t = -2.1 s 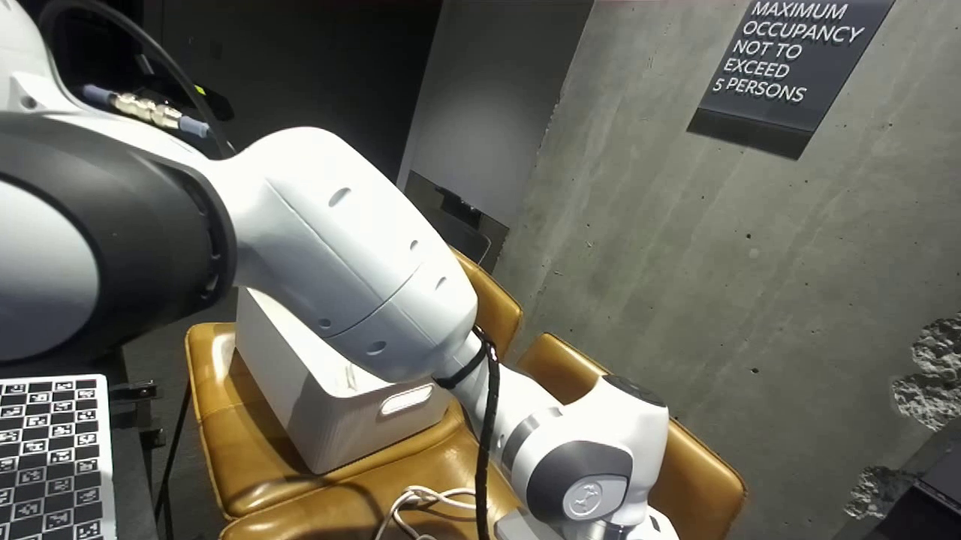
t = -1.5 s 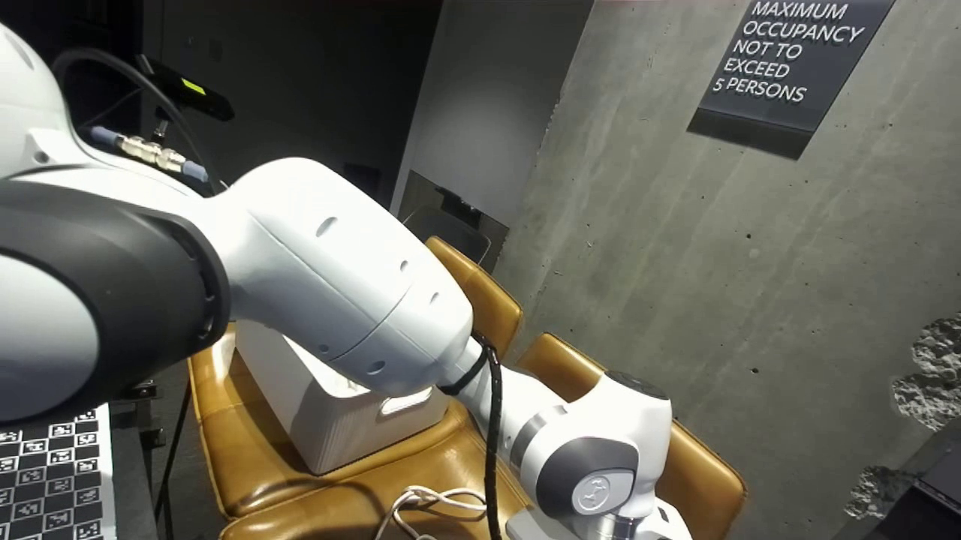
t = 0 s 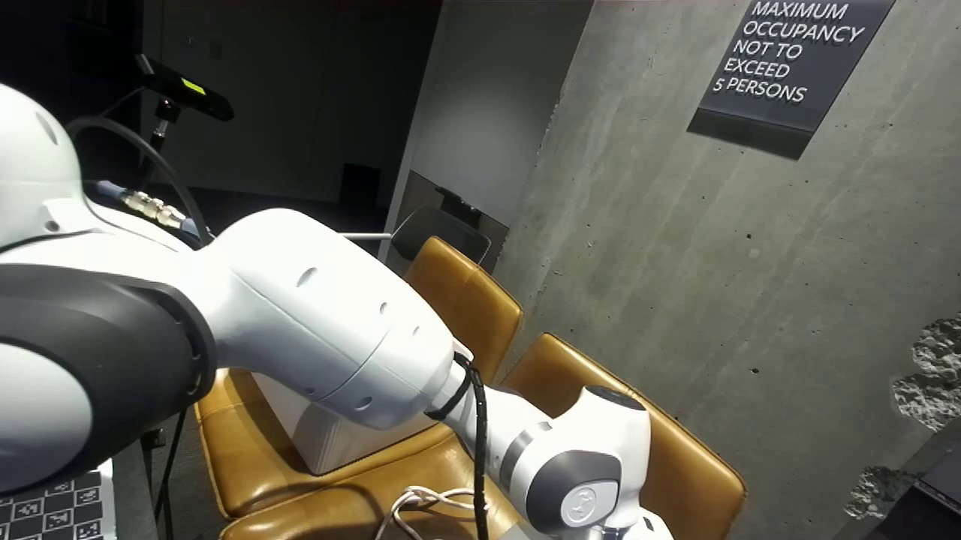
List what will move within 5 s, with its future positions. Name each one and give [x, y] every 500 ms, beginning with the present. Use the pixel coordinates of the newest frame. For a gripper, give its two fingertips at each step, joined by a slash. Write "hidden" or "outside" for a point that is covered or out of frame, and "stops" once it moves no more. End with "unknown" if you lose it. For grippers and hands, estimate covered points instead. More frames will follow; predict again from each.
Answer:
short white cable: [483, 522] [487, 515] [490, 507] [489, 488] [465, 417] [390, 306] [315, 195] [331, 232] [347, 269] [349, 353] [352, 379]
gripper: outside outside [567, 521]/[566, 520] [544, 421]/[542, 420] [502, 333]/[500, 332] [451, 207]/[449, 206] [381, 29]/[379, 29] [391, 37]/[389, 36] [408, 152]/[406, 152] [414, 205]/[394, 195] [448, 286]/[396, 251]

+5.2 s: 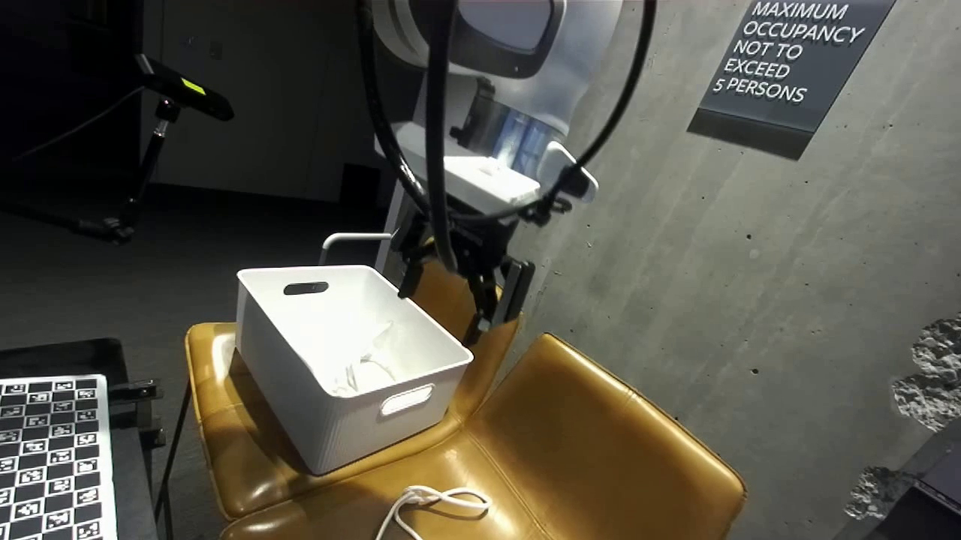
long white cable: [426, 513] [426, 513] [426, 513] [426, 513] [426, 513] [428, 520] [429, 526] hidden [438, 517] [485, 423] [421, 335]
gripper: [468, 347]/[409, 303] [491, 473]/[433, 421] [489, 514]/[441, 467] [480, 502]/[439, 460] [465, 509]/[427, 469] [450, 520]/[425, 492] [440, 526]/[437, 521] outside [477, 489]/[475, 487] [514, 327]/[511, 326] [475, 141]/[472, 141]

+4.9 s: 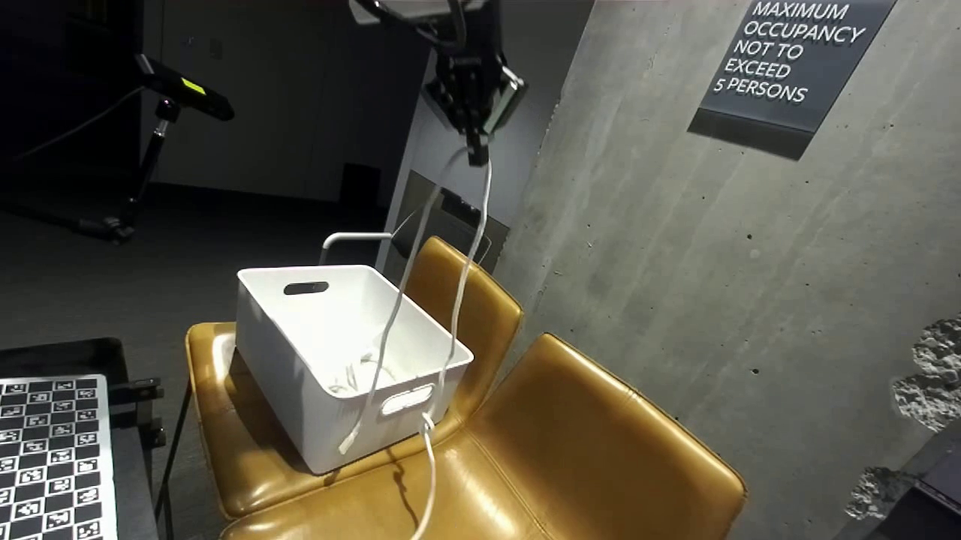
long white cable: [425, 345] [393, 268] [399, 296] [408, 333] [407, 386] [405, 402] stops
gripper: [482, 164]/[480, 164] [417, 30]/[414, 30] [432, 98]/[430, 98] [439, 202]/[437, 202] [418, 235]/[407, 232] [425, 280]/[386, 267] [470, 354]/[414, 325] [441, 405]/[382, 383] [439, 429]/[379, 411] [459, 444]/[402, 428] [469, 457]/[415, 442]

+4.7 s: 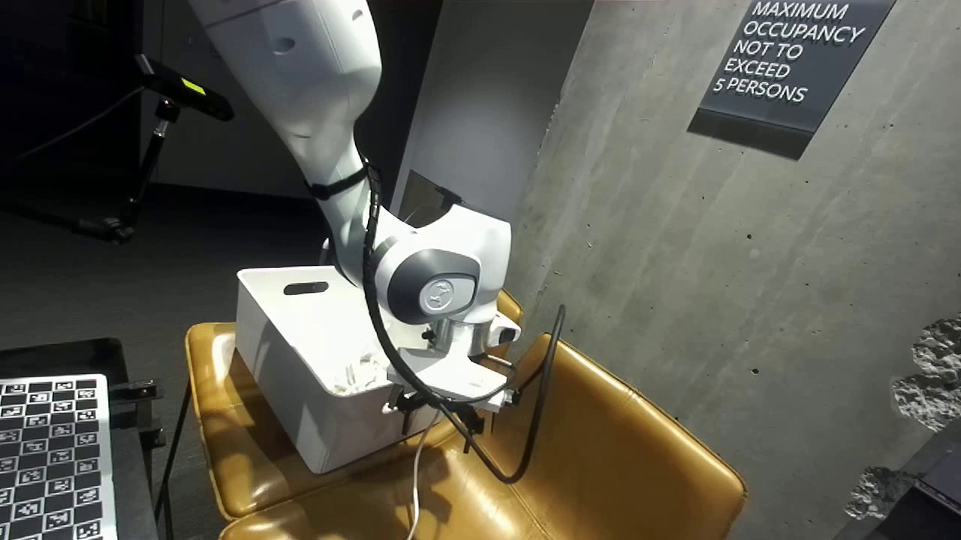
long white cable: [405, 402] [405, 402] [402, 402] [403, 402] [406, 404] [401, 393] [380, 348] [369, 329] [365, 348] [362, 372] [360, 380]
gripper: [464, 448]/[409, 432] [464, 462]/[412, 447] [443, 475]/[404, 463] [423, 476]/[413, 473] [439, 437]/[438, 437] [447, 368]/[445, 367] [426, 245]/[424, 245] [401, 197]/[400, 197] [392, 249]/[377, 245] [385, 265]/[347, 245] [380, 287]/[339, 258]

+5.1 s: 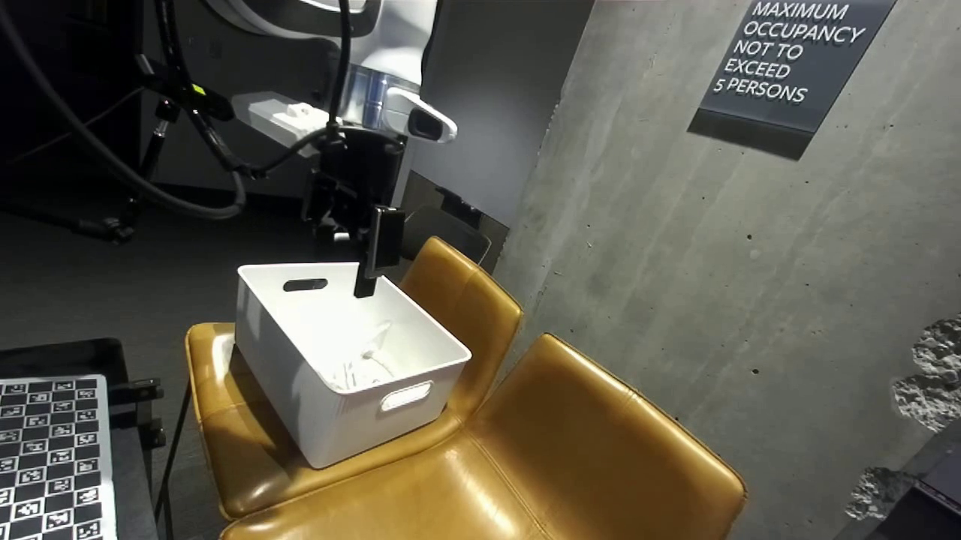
gripper: [365, 295]/[325, 263] [274, 320]/[244, 273] [239, 317]/[211, 268] stops

